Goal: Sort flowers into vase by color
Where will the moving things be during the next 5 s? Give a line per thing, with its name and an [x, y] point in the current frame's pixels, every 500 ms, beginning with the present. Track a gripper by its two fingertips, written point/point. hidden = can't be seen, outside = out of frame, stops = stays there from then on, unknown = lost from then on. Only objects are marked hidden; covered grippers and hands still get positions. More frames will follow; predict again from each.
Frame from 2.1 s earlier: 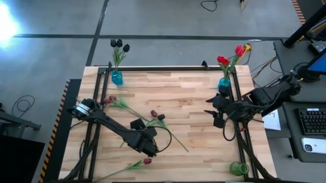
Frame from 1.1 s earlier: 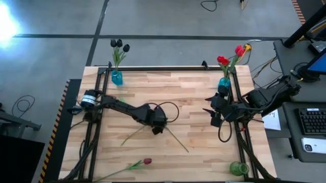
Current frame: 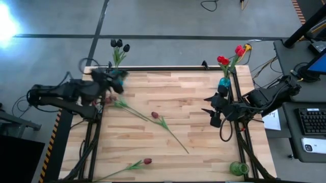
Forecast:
black tulip: [117, 85] [107, 68] [112, 55] [115, 48] [115, 46] [113, 44] [114, 49] [113, 49] [115, 50] [118, 53] [131, 76]
robot's left gripper: [120, 70]/[120, 70] [100, 50]/[100, 50] [108, 39]/[108, 39] [110, 36]/[110, 36] [102, 32]/[102, 32] [106, 27]/[106, 27] [108, 33]/[108, 33] [105, 29]/[105, 29] [107, 36]/[107, 36] [112, 33]/[112, 33] [129, 50]/[129, 50]
robot's right gripper: [202, 108]/[204, 100] [202, 107]/[204, 99] [201, 106]/[204, 99] [200, 109]/[203, 102] [200, 109]/[203, 102] [199, 109]/[203, 102] [199, 109]/[202, 103] [198, 108]/[202, 101] [197, 108]/[201, 101] [191, 104]/[194, 97] [166, 93]/[168, 85]

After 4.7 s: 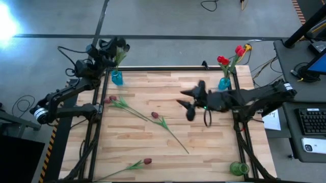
black tulip: [120, 55] [139, 90] [146, 104] [146, 104] [146, 104] [137, 96] [123, 83] [111, 72] [111, 66] [111, 63] [112, 62]
maroon tulip: [129, 108] [129, 108] [129, 108] [130, 109] [131, 109] [133, 110] [134, 111] stops
maroon tulip: [123, 108] [123, 108] [123, 109] [124, 110] [124, 112] [125, 113] [127, 115] stops
robot's left gripper: [116, 37]/[116, 37] [142, 66]/[142, 66] [145, 97]/[146, 100] [147, 100]/[147, 107] [150, 103]/[151, 105] [159, 91]/[159, 91] [135, 71]/[135, 71] [115, 61]/[115, 61] [114, 55]/[114, 55] [111, 57]/[111, 57] [110, 57]/[110, 57]
robot's right gripper: [178, 100]/[181, 93] [167, 97]/[169, 89] [180, 97]/[182, 89] [185, 103]/[188, 92] [187, 104]/[189, 93] [196, 97]/[197, 84] [197, 97]/[198, 83] [189, 101]/[190, 87] stops

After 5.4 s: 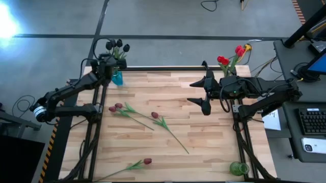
black tulip: [112, 60] [109, 61] [104, 62] stops
maroon tulip: [167, 129] [167, 129] [167, 129] [167, 129] [167, 129] [167, 129] [167, 129] [167, 129] [167, 128] [173, 121] [188, 131]
maroon tulip: [136, 112] [136, 112] [136, 112] [136, 112] [136, 112] [136, 112] [136, 112] [136, 112] [136, 112] [140, 110] [146, 114]
robot's left gripper: [109, 56]/[114, 56] [104, 58]/[111, 58] [118, 64]/[124, 66] [134, 101]/[137, 106] [136, 128]/[140, 132] [142, 143]/[145, 148] [129, 136]/[132, 140] [128, 137]/[130, 141] [130, 134]/[132, 138] [125, 138]/[127, 141] [130, 138]/[131, 141]
robot's right gripper: [187, 98]/[190, 86] [187, 99]/[190, 86] [188, 98]/[190, 86] [184, 103]/[186, 92] [179, 113]/[182, 102] [174, 133]/[177, 123] [163, 129]/[168, 121] [156, 122]/[159, 116] [158, 120]/[160, 117] [162, 116]/[162, 116] [175, 123]/[176, 123]

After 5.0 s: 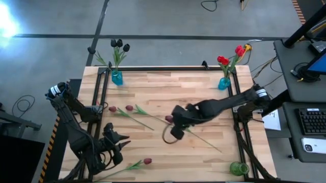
maroon tulip: [188, 131] [193, 138] [202, 145] [209, 130] [208, 130] [227, 142] [244, 153] [256, 162] [255, 170] [254, 174] [255, 170]
robot's left gripper: [130, 138]/[131, 141] [132, 132]/[135, 140] [136, 124]/[141, 131] [145, 130]/[148, 138] [149, 125]/[153, 132] [160, 124]/[163, 132] [162, 122]/[165, 128] [162, 122]/[165, 127] stops
robot's right gripper: [175, 123]/[176, 123] [183, 131]/[183, 131] [193, 135]/[193, 135] [201, 117]/[201, 117] [199, 121]/[199, 121] [223, 134]/[223, 134] [245, 152]/[244, 152] [258, 166]/[258, 166] [258, 178]/[258, 178] outside [258, 175]/[258, 175]

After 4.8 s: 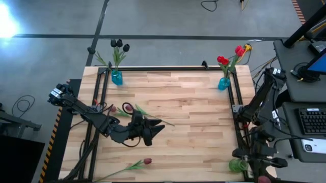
maroon tulip: [256, 174] [250, 166] [244, 162] [243, 160] [242, 157] stops
maroon tulip: [146, 114] [146, 114] [146, 114] [146, 114] [146, 114] [146, 114] [146, 114] [146, 114] [146, 115] [168, 115] [191, 118]
robot's left gripper: [162, 120]/[165, 125] [162, 119]/[165, 124] [162, 118]/[165, 122] [161, 119]/[165, 123] [148, 120]/[154, 122] [140, 115]/[145, 112] [133, 110]/[137, 105] [134, 112]/[138, 107] [136, 108]/[137, 108] [166, 98]/[166, 98] [189, 104]/[189, 104]
robot's right gripper: [260, 182]/[259, 182] [250, 168]/[250, 167] [247, 167]/[243, 165] [249, 151]/[242, 146] [239, 125]/[235, 119] [239, 108]/[236, 102] [250, 113]/[244, 107] [248, 125]/[243, 118] [246, 129]/[241, 122] [246, 124]/[241, 117] [238, 131]/[236, 125]

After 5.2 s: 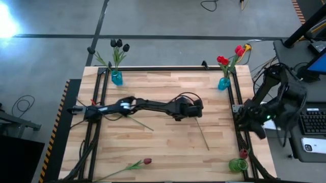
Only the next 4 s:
maroon tulip: [196, 120] [194, 123] [194, 124] [194, 124] [194, 122] [194, 120] [200, 120] [233, 130] [266, 139]
robot's left gripper: [192, 107]/[192, 107] [188, 111]/[191, 110] [185, 99]/[192, 102] [174, 107]/[179, 114] [165, 118]/[169, 124] [155, 116]/[158, 120] [153, 115]/[153, 115] [183, 153]/[183, 153] [198, 165]/[198, 165]
robot's right gripper: [234, 133]/[234, 128] [227, 130]/[229, 125] [215, 118]/[220, 112] [198, 114]/[205, 108] [188, 112]/[193, 109] [189, 111]/[190, 110] [186, 104]/[186, 104] [227, 114]/[227, 114] [269, 138]/[269, 138]

